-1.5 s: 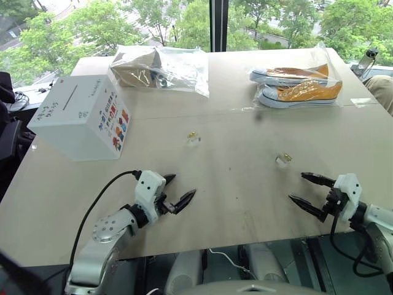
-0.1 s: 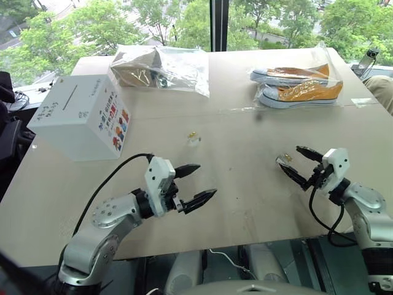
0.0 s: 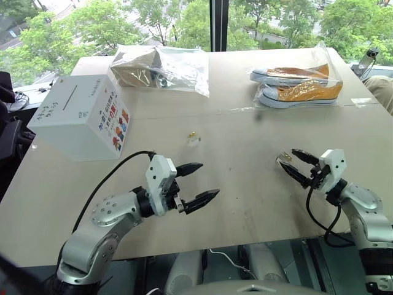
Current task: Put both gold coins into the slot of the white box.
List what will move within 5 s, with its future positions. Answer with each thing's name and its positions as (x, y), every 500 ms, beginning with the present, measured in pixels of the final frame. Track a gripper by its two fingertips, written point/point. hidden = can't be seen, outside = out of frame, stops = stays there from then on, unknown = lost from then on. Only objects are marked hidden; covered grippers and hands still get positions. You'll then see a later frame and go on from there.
gold coin: (287, 157) (287, 155) (287, 153) (285, 150) (270, 135) (247, 119) (235, 121) (234, 122) (227, 119) hidden hidden
left gripper: (203, 164)/(220, 190) (204, 163)/(221, 189) (206, 163)/(223, 188) (207, 158)/(225, 181) (214, 139)/(229, 148) (226, 118)/(232, 118) (230, 115)/(232, 116) (232, 116)/(233, 117) (225, 113)/(228, 114) (146, 74)/(149, 76) (97, 77)/(100, 79)
right gripper: (292, 151)/(279, 162) (290, 149)/(282, 157) (289, 148)/(285, 153) (286, 145)/(285, 148) (273, 130)/(271, 133) (251, 113)/(250, 116) (239, 114)/(238, 117) (237, 115)/(235, 118) (241, 111)/(239, 120) (252, 112)/(243, 129) (243, 96)/(236, 119)

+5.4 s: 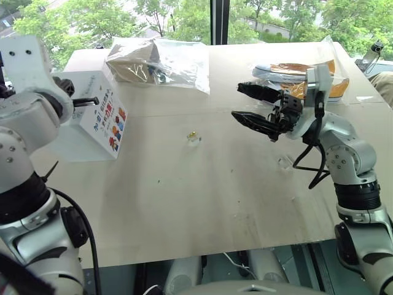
gold coin: (192, 135) (192, 135) (192, 135) (192, 135) (192, 135) (191, 135) (187, 135) (184, 135) (184, 135) (185, 135) (186, 131)
clear plastic coin stand: (194, 141) (194, 141) (194, 141) (194, 141) (194, 141) (193, 141) (189, 140) (186, 140) (187, 140) (187, 140) (189, 136)
left gripper: (66, 80)/(70, 81) (64, 85)/(68, 86) (61, 90)/(65, 91) (41, 93)/(65, 93) (118, 119)/(138, 127) (153, 138)/(171, 148) (145, 150)/(163, 160) (138, 162)/(155, 173) stops
right gripper: (237, 87)/(231, 112) (238, 85)/(232, 111) (239, 84)/(232, 109) (240, 82)/(232, 108) (223, 108)/(212, 131) (212, 120)/(200, 141) (201, 121)/(189, 141) (190, 123)/(178, 141) (189, 127)/(176, 144) (192, 129)/(179, 146) (193, 132)/(187, 140)

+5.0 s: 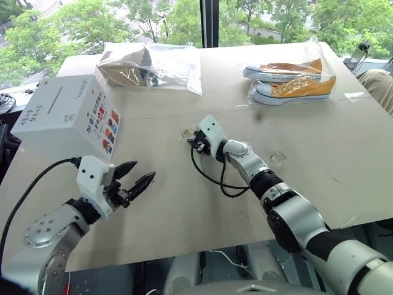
gold coin: (186, 131) (184, 133) hidden hidden (208, 163) stops
clear plastic coin stand: (189, 136) (185, 137) (213, 144) (222, 149) (231, 153) hidden hidden hidden hidden hidden hidden
left gripper: (137, 162)/(155, 171) (139, 160)/(157, 171) (154, 153)/(170, 166) (154, 156)/(170, 170) (155, 159)/(170, 173) (151, 166)/(166, 180) (148, 170)/(163, 183) (148, 169)/(163, 181) (148, 167)/(163, 180) stops
right gripper: (193, 132)/(187, 140) (191, 134)/(184, 142) (219, 141)/(212, 148) (229, 138)/(220, 152) (238, 135)/(228, 156) (220, 146)/(210, 170) (207, 159)/(203, 168) (208, 159)/(206, 168) (209, 158)/(206, 170) (208, 159)/(206, 170) (204, 163)/(202, 167)

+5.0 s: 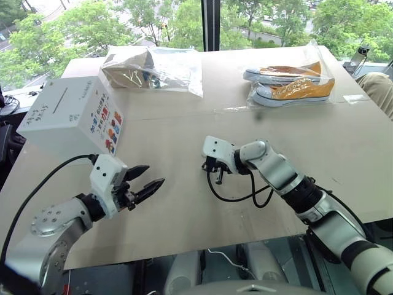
gold coin: (207, 166) (207, 166) (205, 167) (202, 167) (200, 167) (200, 167) (185, 158) (181, 147) (175, 143) hidden hidden
left gripper: (150, 166)/(165, 178) (153, 163)/(168, 176) (152, 164)/(168, 177) (151, 165)/(167, 178) (150, 167)/(166, 179) (150, 167)/(166, 179) (163, 148)/(177, 152) (169, 146)/(185, 147) (171, 141)/(181, 142) (155, 113)/(162, 115) (138, 85)/(142, 87)
right gripper: (204, 163)/(202, 167) (208, 159)/(204, 168) (206, 160)/(203, 170) (204, 161)/(201, 173) (202, 162)/(200, 171) (201, 162)/(199, 171) (185, 152)/(185, 163) (181, 143)/(181, 155) (177, 138)/(178, 151) (185, 125)/(179, 145) (192, 113)/(180, 139)

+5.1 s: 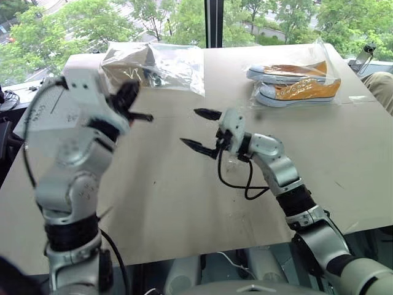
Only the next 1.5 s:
left gripper: (134, 80)/(138, 82) (100, 79)/(104, 80) (73, 89)/(77, 90) (41, 96)/(63, 97)
right gripper: (194, 110)/(180, 138) (198, 93)/(183, 120) (197, 82)/(183, 107) (198, 74)/(184, 99)

